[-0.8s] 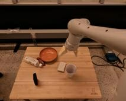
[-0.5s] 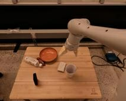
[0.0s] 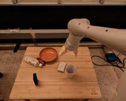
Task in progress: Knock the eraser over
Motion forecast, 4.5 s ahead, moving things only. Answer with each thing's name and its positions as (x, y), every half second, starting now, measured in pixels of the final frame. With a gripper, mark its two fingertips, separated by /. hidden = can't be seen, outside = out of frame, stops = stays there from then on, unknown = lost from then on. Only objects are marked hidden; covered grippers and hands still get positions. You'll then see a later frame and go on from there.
black eraser: (35, 79) (35, 79) (35, 79) (35, 79) (35, 79) (35, 79) (35, 79) (35, 79) (33, 80) (27, 83)
robot's right gripper: (60, 57)/(75, 56) (60, 57)/(75, 56) (60, 57)/(75, 56) (60, 58)/(75, 56) (51, 67)/(66, 63) (41, 78)/(55, 70) (43, 73)/(55, 65) (41, 75)/(53, 67) (35, 83)/(48, 74) (31, 84)/(44, 74)

